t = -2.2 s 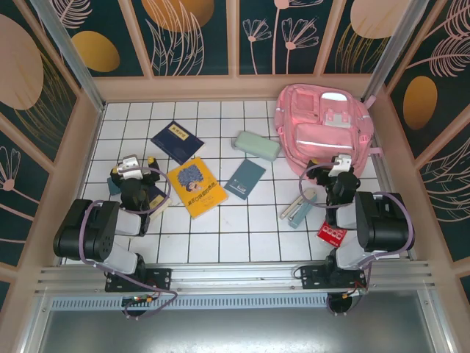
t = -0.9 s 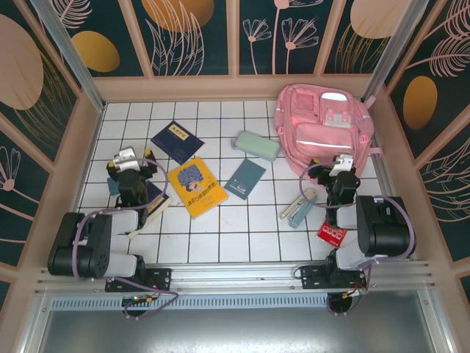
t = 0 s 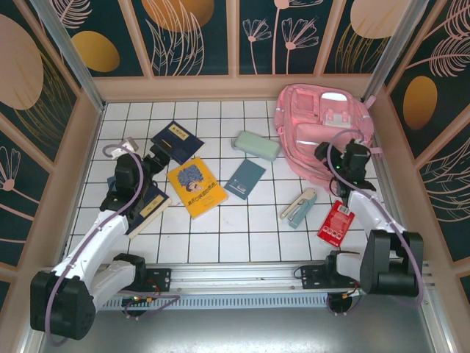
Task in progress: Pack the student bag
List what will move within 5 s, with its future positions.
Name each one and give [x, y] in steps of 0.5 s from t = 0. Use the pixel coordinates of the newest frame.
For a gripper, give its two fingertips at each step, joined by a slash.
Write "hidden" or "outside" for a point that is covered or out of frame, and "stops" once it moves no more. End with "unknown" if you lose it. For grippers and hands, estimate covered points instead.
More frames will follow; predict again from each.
pink backpack: [324, 132] [324, 132] [322, 131] [303, 138] [299, 139] [296, 138] [287, 135] [283, 133] [273, 134] [256, 135] [254, 135]
mint green pencil case: [257, 146] [256, 146] [254, 146] [230, 144] [225, 144] [222, 142] [212, 136] [205, 132] [195, 131] [179, 129] [179, 129]
thin navy notebook with yellow label: [177, 142] [177, 142] [177, 142] [176, 142] [176, 142] [173, 141] [162, 141] [157, 140] [147, 140] [131, 140] [131, 140]
yellow book: [197, 188] [197, 188] [197, 188] [193, 189] [192, 190] [191, 191] [190, 191] [190, 191] [183, 196] [171, 203] [171, 203]
small teal notebook: [245, 179] [245, 179] [245, 179] [237, 184] [235, 185] [232, 185] [227, 184] [224, 184] [214, 185] [198, 188] [198, 188]
thick navy book: [142, 209] [142, 209] [142, 209] [142, 209] [141, 209] [140, 209] [138, 209] [136, 209] [133, 209] stops
robot's left gripper: [147, 157]/[163, 144] [161, 163]/[177, 154] [162, 164]/[179, 156] [163, 164]/[180, 156] [175, 167]/[193, 162] [208, 168]/[227, 167] [228, 176]/[248, 174] [235, 159]/[245, 157] [219, 162]/[219, 162] [200, 157]/[209, 155] [221, 162]/[236, 160]
robot's right gripper: [323, 147]/[340, 161] [288, 143]/[302, 148] [282, 144]/[291, 145] [251, 148]/[260, 147] [291, 131]/[310, 136] [310, 144]/[325, 153] [285, 145]/[301, 152] [285, 146]/[301, 153] [267, 150]/[283, 155] [253, 150]/[271, 151] [280, 170]/[291, 171]

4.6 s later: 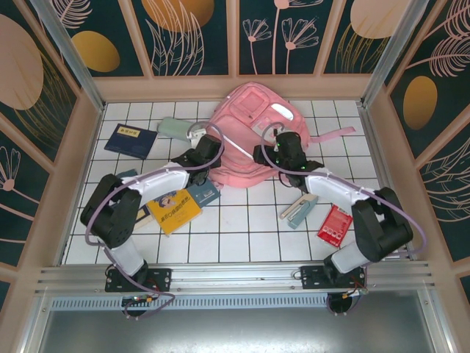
thick navy book: [130, 210] [130, 210] [130, 210] [130, 210] [129, 210] [125, 213] [118, 219] stops
robot's left gripper: [200, 155]/[212, 152] [224, 164]/[240, 163] [224, 171]/[239, 170] [224, 171]/[239, 170] [224, 171]/[239, 170] [233, 182]/[247, 180] [236, 187]/[251, 184] [236, 177]/[236, 177] [224, 169]/[239, 166] [224, 168]/[238, 164] [226, 164]/[226, 164]
robot's right gripper: [258, 150]/[275, 151] [282, 171]/[291, 171] [286, 170]/[293, 170] [286, 169]/[292, 169] [288, 167]/[295, 167] [285, 168]/[291, 167] [288, 168]/[294, 168] [288, 167]/[295, 166] [285, 167]/[292, 166] stops

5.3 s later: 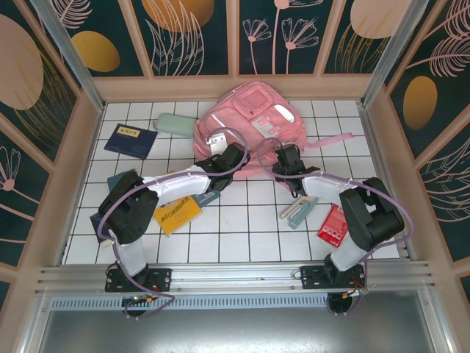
robot's left gripper: [223, 155]/[223, 155] [223, 156]/[223, 156] [223, 156]/[223, 156] [223, 157]/[223, 156] [223, 157]/[224, 157] [224, 157]/[224, 157] [225, 159]/[225, 159] [223, 159]/[232, 157] [236, 166]/[245, 167] [245, 174]/[253, 177] [249, 174]/[253, 176]
robot's right gripper: [281, 167]/[287, 167] [276, 168]/[280, 167] [277, 169]/[282, 169] [277, 170]/[283, 170] [277, 166]/[281, 166] [279, 168]/[279, 168] [261, 173]/[261, 173] [248, 177]/[257, 175] [277, 168]/[286, 170] stops

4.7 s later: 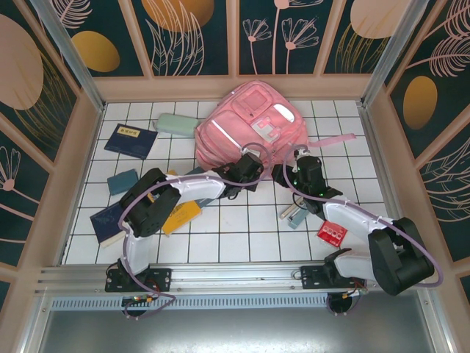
pink backpack: [251, 131] [251, 131] [251, 131] [252, 131] [256, 131] [264, 133] [272, 134] [276, 138] stops
robot's left gripper: [245, 173]/[254, 175] [251, 175]/[251, 175] [253, 173]/[254, 173] [255, 176]/[255, 176] [253, 174]/[254, 174] [225, 167]/[226, 167] [227, 166]/[228, 166] [233, 171]/[233, 171] [237, 172]/[237, 172] [231, 179]/[239, 182] [235, 177]/[243, 181]
robot's right gripper: [276, 168]/[285, 170] [276, 167]/[285, 169] [272, 169]/[281, 173] [267, 162]/[274, 168] [274, 161]/[274, 161] [300, 155]/[300, 156] [299, 144]/[307, 152] [270, 171]/[280, 178] [273, 174]/[283, 183] stops

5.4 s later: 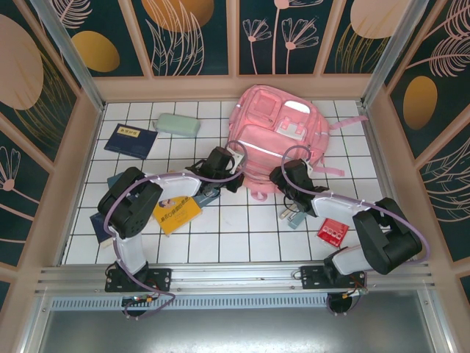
robot's left gripper: [241, 179]/[242, 179] [241, 177]/[241, 177] [240, 179]/[240, 179] [240, 180]/[240, 180] [238, 179]/[238, 180] [221, 173]/[221, 173] [239, 180]/[246, 182] [254, 182]/[261, 185] [260, 179]/[267, 182] [263, 182]/[266, 184] [264, 181]/[268, 183]
robot's right gripper: [276, 173]/[286, 182] [270, 173]/[281, 181] [256, 181]/[268, 188] [252, 187]/[264, 196] [262, 186]/[263, 186] [287, 182]/[287, 182] stops

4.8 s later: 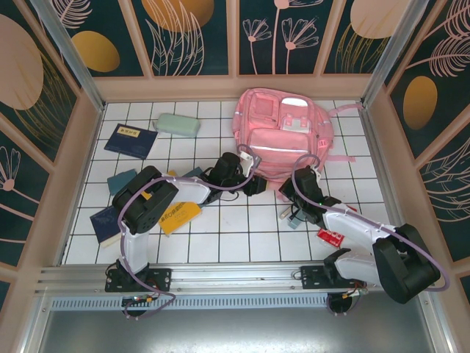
pink backpack: [283, 139] [283, 139] [282, 138] [278, 135] [273, 132] [265, 135] [256, 144] [254, 146] [253, 144] [250, 142] [247, 140]
robot's left gripper: [264, 181]/[268, 183] [265, 182]/[266, 182] [251, 177]/[251, 177] [234, 157]/[235, 157] [224, 136]/[225, 136] [207, 144]/[207, 144] [210, 166]/[210, 166] [215, 173]/[215, 173] [217, 173]/[218, 173] [217, 172]/[217, 172] [201, 161]/[202, 161]
robot's right gripper: [288, 183]/[288, 183] [288, 183]/[288, 183] [288, 182]/[288, 182] [295, 174]/[295, 174] [312, 174]/[312, 174] [306, 174]/[310, 178] [263, 174]/[270, 177] [263, 175]/[272, 182] [266, 172]/[270, 177] [276, 164]/[276, 164] [296, 159]/[297, 159]

